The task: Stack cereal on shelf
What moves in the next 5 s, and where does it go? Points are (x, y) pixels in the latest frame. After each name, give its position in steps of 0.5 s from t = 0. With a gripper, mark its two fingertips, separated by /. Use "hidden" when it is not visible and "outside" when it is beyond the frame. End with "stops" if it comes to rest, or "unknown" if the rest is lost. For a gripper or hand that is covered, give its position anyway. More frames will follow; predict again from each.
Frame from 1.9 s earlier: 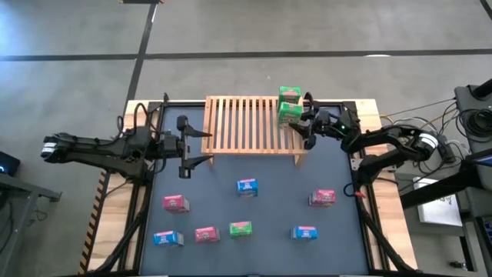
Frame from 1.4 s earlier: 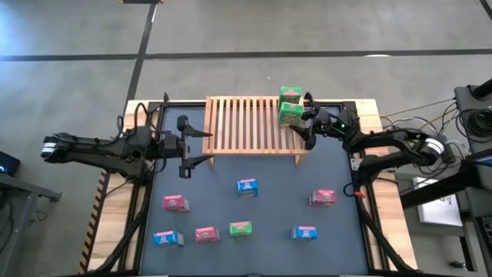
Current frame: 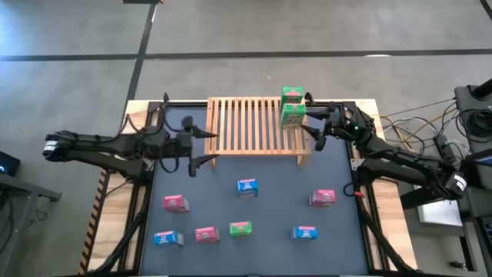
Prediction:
robot's left gripper: (217, 136)/(219, 153) (223, 163)/(223, 179) (239, 197)/(238, 212) (244, 217)/(242, 232) (245, 221)/(243, 237) (245, 220)/(244, 236) (243, 222)/(242, 237) (241, 216)/(241, 236) (243, 217)/(243, 237) (241, 219)/(241, 239) (238, 219)/(239, 238)
robot's right gripper: (301, 124)/(305, 113) (308, 127)/(311, 116) (308, 134)/(310, 122) (311, 138)/(312, 125) stops

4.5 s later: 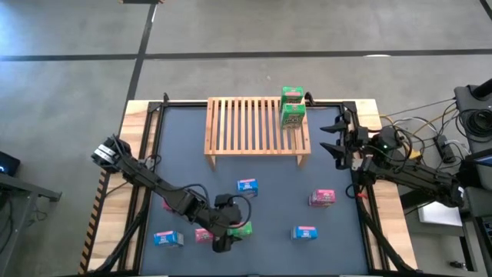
green cereal box: (241, 229) (241, 229) (241, 228) (245, 225) (255, 207) (269, 178) (278, 159) (281, 149) (285, 139) stops
robot's left gripper: (241, 219)/(241, 239) (238, 219)/(239, 238) (238, 221)/(238, 234) (240, 222)/(240, 232) (249, 201)/(249, 210) (267, 169)/(267, 179) (278, 146)/(278, 155) (282, 131)/(282, 140) (283, 128)/(283, 136) (284, 133)/(284, 142) (285, 133)/(285, 142)
robot's right gripper: (313, 142)/(313, 130) (312, 141)/(312, 129) (312, 141)/(312, 129) (312, 141)/(312, 129) (316, 146)/(314, 133) (310, 146)/(309, 133) (306, 146)/(305, 134) (306, 145)/(305, 133) (305, 146)/(304, 133) (302, 149)/(300, 132) (299, 154)/(297, 134)

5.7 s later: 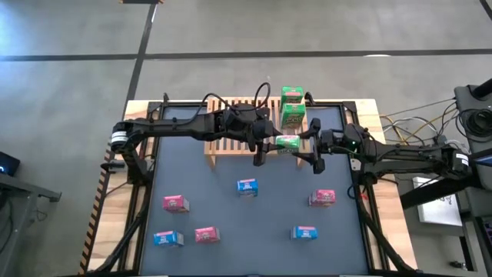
green cereal box: (288, 145) (294, 145) (300, 145) (301, 144) (301, 141) (298, 139) (295, 137) stops
robot's left gripper: (284, 138)/(284, 147) (284, 135)/(284, 147) (273, 129)/(273, 145) (273, 138)/(273, 154) (261, 137)/(262, 152) (258, 138)/(259, 153) stops
robot's right gripper: (292, 152)/(291, 137) (292, 149)/(291, 140) (301, 152)/(301, 142) (304, 152)/(304, 142) (304, 145)/(304, 136) (300, 147)/(300, 138) (297, 144)/(296, 135) (296, 143)/(296, 132) (296, 143)/(297, 131) (295, 145)/(295, 129) (299, 147)/(299, 130)

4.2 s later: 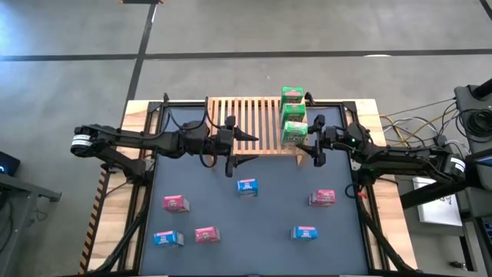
robot's left gripper: (258, 140)/(258, 155) (258, 140)/(258, 155) (258, 141)/(258, 155) (258, 142)/(258, 156) (256, 157)/(256, 173) (255, 175)/(256, 189) (249, 177)/(250, 190) (245, 177)/(246, 190) (244, 180)/(246, 192) (246, 184)/(247, 190) (250, 178)/(250, 185)
robot's right gripper: (296, 144)/(296, 131) (296, 146)/(296, 129) (301, 147)/(302, 130) (313, 145)/(315, 127) (334, 152)/(331, 133) (332, 162)/(325, 142) (324, 178)/(314, 158) (316, 187)/(307, 167) stops

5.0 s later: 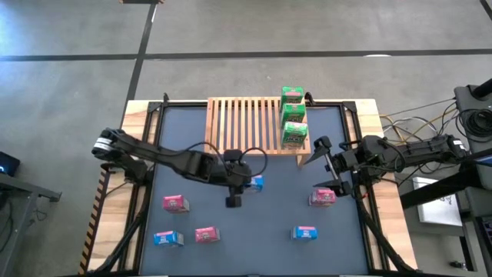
blue cereal box: (252, 183) (257, 146) (248, 109) (250, 104) (250, 101) (250, 100) (248, 100) (250, 100) (253, 100) (256, 101) (257, 102)
robot's left gripper: (250, 178)/(250, 185) (253, 140)/(253, 148) (244, 103)/(245, 108) (247, 97)/(248, 103) (246, 95)/(247, 101) (247, 92)/(248, 101) (245, 90)/(247, 99) (251, 90)/(252, 99) (253, 90)/(254, 97) (257, 93)/(257, 100) (257, 94)/(258, 101)
robot's right gripper: (313, 185)/(304, 165) (313, 185)/(304, 165) (311, 185)/(303, 164) (305, 183)/(298, 163) stops

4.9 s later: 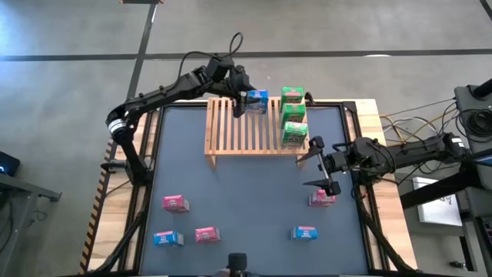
blue cereal box: (304, 233) (304, 233) (304, 233) (304, 233) (304, 233) (304, 233) (304, 233) (304, 233) (304, 233) (301, 227) (278, 193)
robot's left gripper: (258, 94)/(258, 101) (252, 91)/(254, 102) (232, 97)/(234, 109) (230, 124)/(232, 136) (232, 143)/(233, 156) (237, 157)/(238, 170) (243, 162)/(244, 174) stops
robot's right gripper: (303, 183)/(296, 163) (303, 183)/(296, 163) (302, 183)/(295, 164) (300, 182)/(293, 162) (292, 186)/(287, 167) (296, 221)/(288, 202) (301, 243)/(294, 223) (304, 242)/(299, 223) (306, 239)/(303, 226) (304, 236)/(302, 227) (282, 198)/(280, 188)

